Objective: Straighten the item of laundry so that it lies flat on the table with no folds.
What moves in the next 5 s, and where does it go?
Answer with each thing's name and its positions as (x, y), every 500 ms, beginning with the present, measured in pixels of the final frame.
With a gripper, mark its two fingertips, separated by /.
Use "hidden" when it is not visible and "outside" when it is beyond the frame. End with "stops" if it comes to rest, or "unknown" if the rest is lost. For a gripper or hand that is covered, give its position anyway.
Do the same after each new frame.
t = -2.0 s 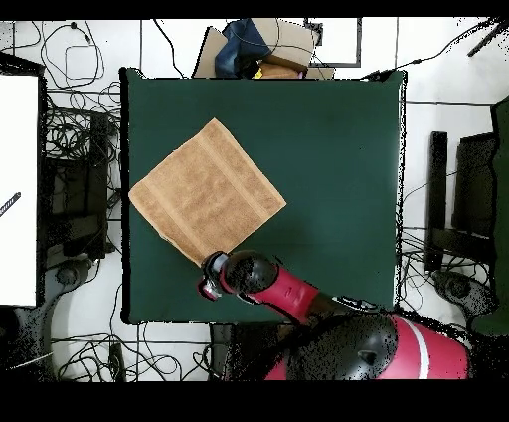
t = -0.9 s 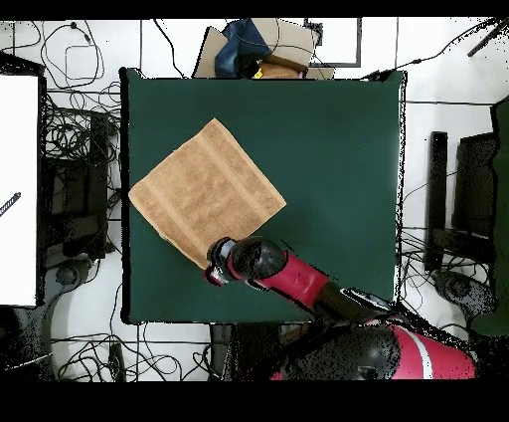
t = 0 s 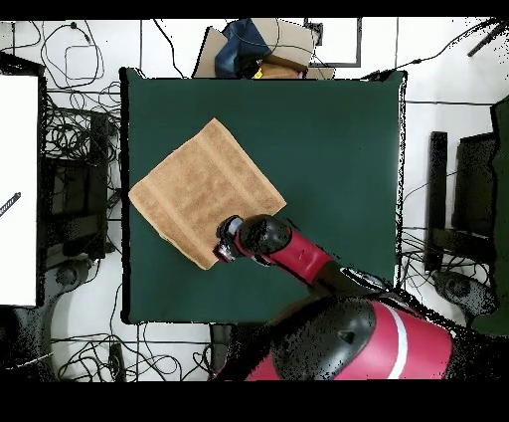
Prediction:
gripper: (217, 249)/(217, 249) (209, 252)/(209, 252) (208, 251)/(208, 251) (208, 245)/(208, 245) (196, 243)/(196, 243) (194, 243)/(194, 243) (196, 245)/(196, 245) (206, 243)/(206, 243) (194, 257)/(194, 257) (177, 265)/(177, 265) (179, 269)/(179, 269)

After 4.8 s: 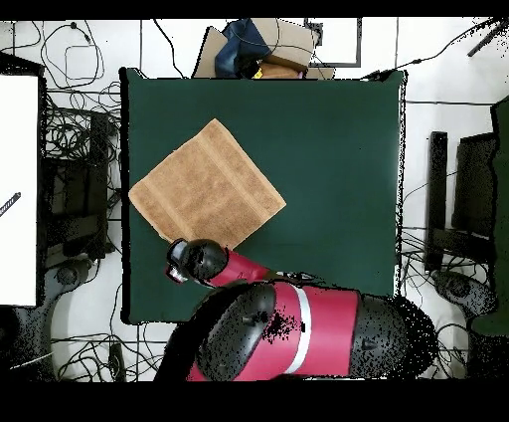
gripper: (177, 267)/(177, 267) (184, 269)/(184, 269) (197, 266)/(197, 266) (196, 268)/(196, 268) (196, 268)/(196, 268) (197, 266)/(197, 266) (200, 261)/(200, 261) (205, 255)/(205, 255) (211, 259)/(211, 259) (207, 266)/(207, 266) (200, 274)/(200, 274)

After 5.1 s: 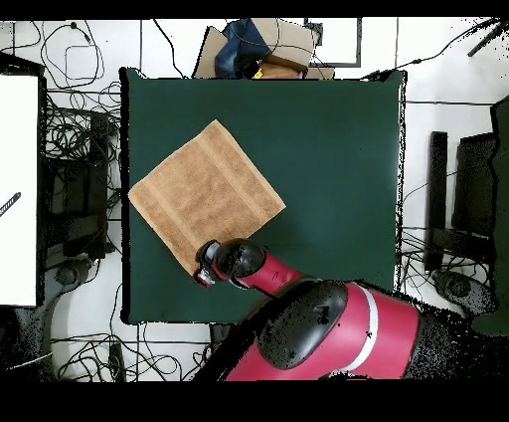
gripper: (199, 274)/(199, 274) (199, 274)/(199, 274) (199, 274)/(199, 274) (199, 270)/(199, 270) (199, 271)/(199, 271) (204, 278)/(204, 278) (215, 279)/(215, 279) (245, 294)/(245, 294) (295, 287)/(295, 287) (314, 270)/(314, 270) (326, 262)/(326, 262)

